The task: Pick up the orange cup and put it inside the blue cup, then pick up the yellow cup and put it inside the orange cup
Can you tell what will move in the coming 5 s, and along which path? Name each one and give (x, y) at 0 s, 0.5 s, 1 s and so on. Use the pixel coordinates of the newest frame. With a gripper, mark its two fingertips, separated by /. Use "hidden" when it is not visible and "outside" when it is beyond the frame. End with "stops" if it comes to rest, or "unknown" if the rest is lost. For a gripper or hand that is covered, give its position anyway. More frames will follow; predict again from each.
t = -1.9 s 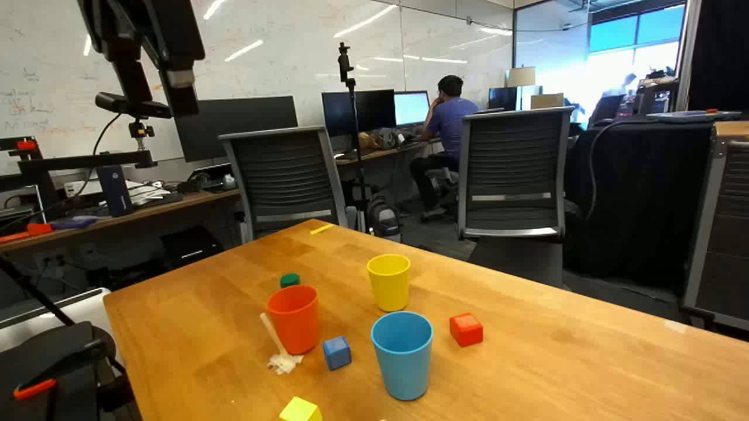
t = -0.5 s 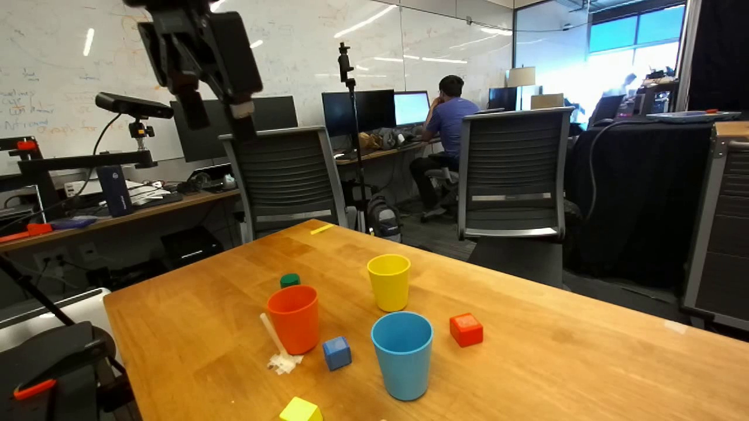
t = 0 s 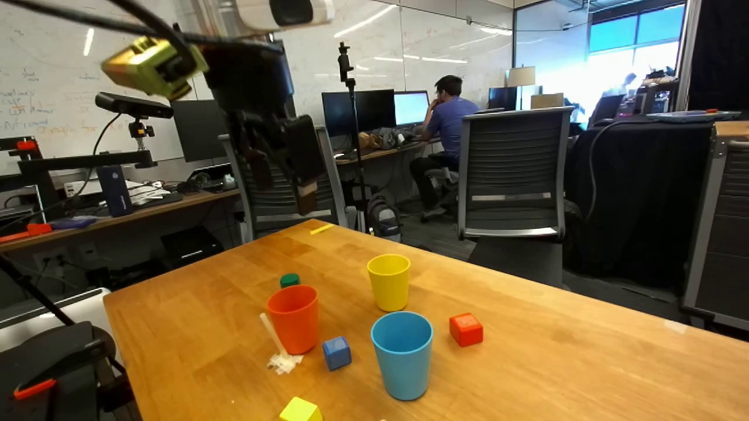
orange cup: (294, 319) (294, 319) (294, 319) (294, 319) (294, 319) (293, 320) (293, 320) (307, 302) (340, 266) (384, 245) (406, 264)
gripper: (307, 210)/(268, 190) (322, 264)/(284, 242) (332, 292)/(295, 270) (337, 323)/(298, 299) (320, 337)/(299, 322) (307, 335)/(305, 333) (308, 334)/(305, 332) (321, 317)/(319, 315) (348, 285)/(346, 283) (407, 259)/(405, 257) (424, 292)/(422, 289)

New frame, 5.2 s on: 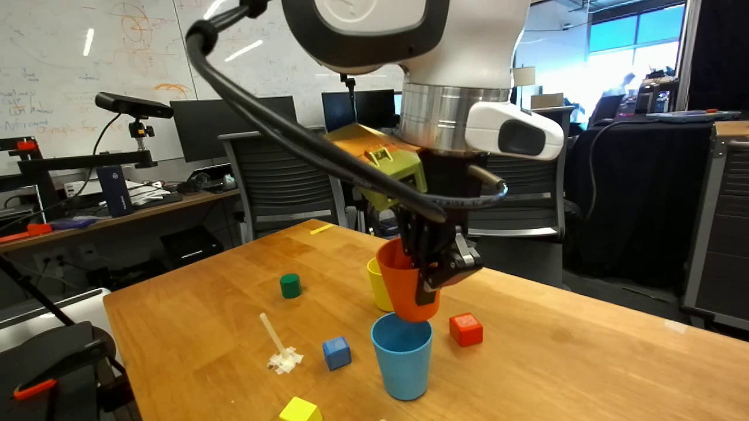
orange cup: (408, 278) (408, 291) (400, 294) (397, 305) (397, 313) (396, 324) (400, 332) (397, 335) stops
gripper: (424, 305)/(422, 302) (422, 318)/(420, 315) (412, 320)/(410, 317) (413, 330)/(410, 327) (413, 346)/(411, 343) (410, 351)/(407, 347) (418, 362)/(396, 337) (420, 360)/(375, 315) (412, 339)/(366, 299) (406, 336)/(361, 296) (400, 319)/(355, 281)

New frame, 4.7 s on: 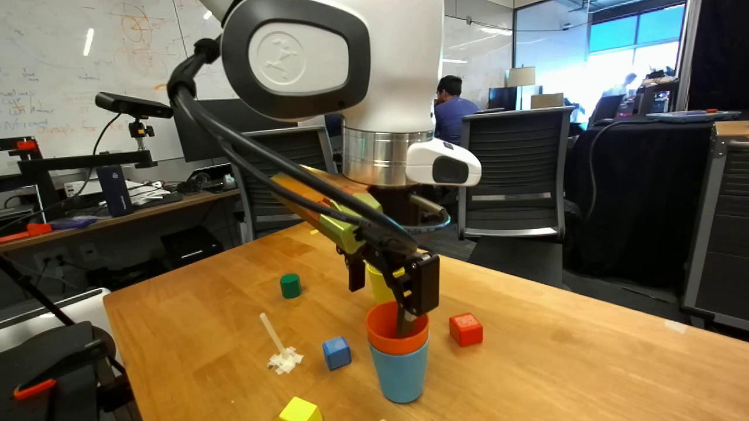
yellow cup: (390, 282) (390, 282) (390, 282) (390, 282) (390, 282) (386, 282) (382, 282) (382, 281) (388, 267) (401, 232) (403, 237)
gripper: (403, 332)/(358, 293) (392, 298)/(349, 264) (376, 255)/(340, 229) (390, 265)/(357, 240) (407, 286)/(376, 259) (407, 291)/(384, 270) (397, 289)/(392, 285) (394, 289)/(392, 287) (403, 275)/(401, 273) (421, 232)/(419, 230) (423, 237)/(421, 236)

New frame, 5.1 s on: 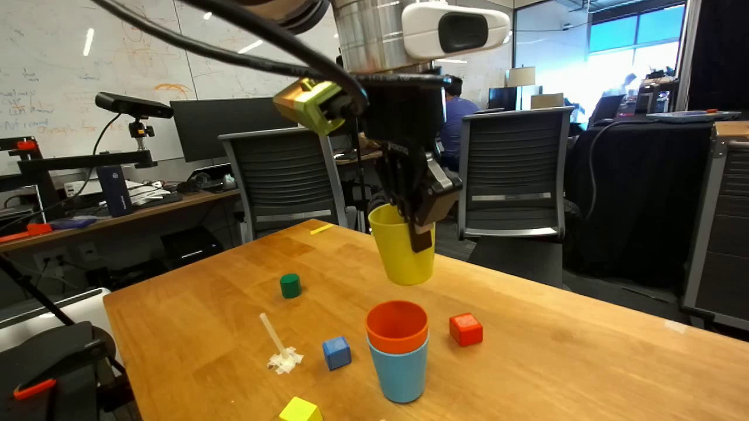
yellow cup: (403, 243) (388, 268) (380, 285) (378, 302) (376, 300) (380, 274) (384, 275) (394, 293) (398, 320) stops
gripper: (422, 248)/(419, 246) (406, 278)/(404, 276) (398, 296)/(396, 294) (395, 315)/(393, 312) (393, 314)/(391, 311) (397, 289)/(395, 286) (404, 288)/(402, 285) (415, 306)/(413, 303) (420, 326)/(410, 313) (435, 331)/(398, 291) (402, 286)/(352, 251)

